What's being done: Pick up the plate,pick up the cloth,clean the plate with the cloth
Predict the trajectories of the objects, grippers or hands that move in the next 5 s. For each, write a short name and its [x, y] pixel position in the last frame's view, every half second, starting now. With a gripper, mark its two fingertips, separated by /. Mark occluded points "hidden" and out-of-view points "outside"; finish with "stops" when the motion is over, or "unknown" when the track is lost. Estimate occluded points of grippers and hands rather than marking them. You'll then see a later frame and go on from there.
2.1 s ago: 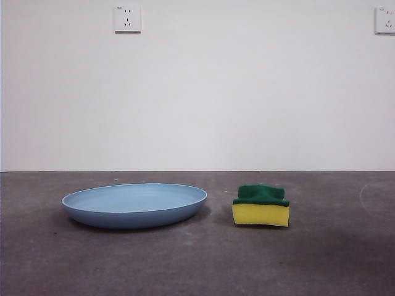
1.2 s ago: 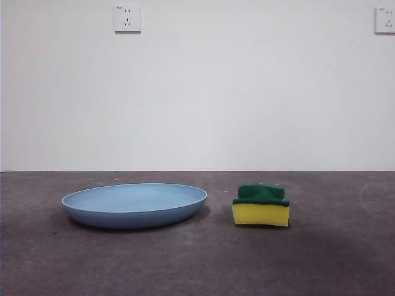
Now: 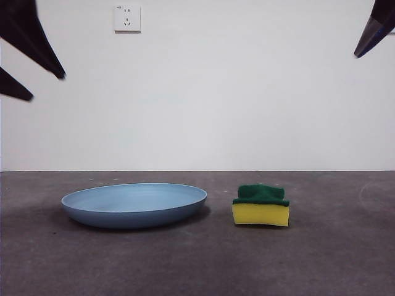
blue plate: [134, 206] [134, 206] [134, 206] [134, 207] [109, 88] [72, 28] [75, 63] [130, 143] [190, 139] [202, 140] [223, 132]
yellow and green sponge: [261, 206] [261, 206] [261, 206] [261, 206] [261, 206] [262, 207] [260, 194] [231, 135] [221, 131] [250, 144] [225, 127]
left gripper: [63, 77]/[31, 99] [84, 155]/[52, 168] [95, 195]/[64, 205] [83, 205]/[74, 204] [67, 86]/[57, 86] outside [11, 37]/[9, 36] [78, 121]/[70, 118] [133, 120]/[125, 119] [143, 118]/[134, 116] [157, 112]/[149, 111]
right gripper: [356, 56]/[394, 74] [356, 56]/[394, 74] [356, 56]/[394, 74] [352, 54]/[394, 72] [282, 101]/[316, 116] [244, 193]/[275, 193] [257, 185]/[266, 185] [229, 125]/[237, 126] [220, 120]/[228, 121] [249, 134]/[258, 134] [226, 116]/[234, 117]

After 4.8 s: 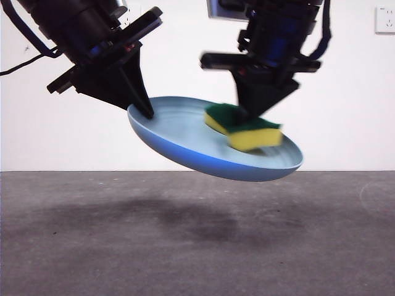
blue plate: [215, 139] [232, 125] [223, 138] [147, 164] [136, 197] [133, 208] stops
yellow and green sponge: [243, 128] [204, 125] [264, 126] [240, 48] [263, 22] [263, 107] [266, 189] [268, 205] stops
left gripper: [151, 117]/[143, 116] [163, 105]/[155, 105] [157, 119]/[148, 118] [99, 136]/[90, 133] [97, 181]/[75, 179] [111, 89]/[82, 96] [98, 18]/[68, 33] [83, 14]/[56, 26] outside outside outside
right gripper: [242, 120]/[249, 120] [209, 111]/[218, 114] [260, 119]/[268, 119] [241, 39]/[249, 41] [263, 11]/[271, 12] [262, 98]/[271, 99] [251, 180]/[280, 179] [255, 167]/[292, 169] [260, 39]/[296, 48] [308, 25]/[324, 31] [339, 40]/[342, 43]

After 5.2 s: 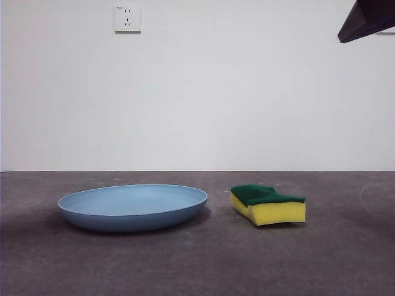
right gripper: [339, 39]/[342, 43] [339, 39]/[342, 43] [339, 39]/[342, 43] [339, 39]/[342, 43] [339, 39]/[342, 43] [339, 39]/[342, 43] [365, 17]/[368, 21] outside outside outside outside

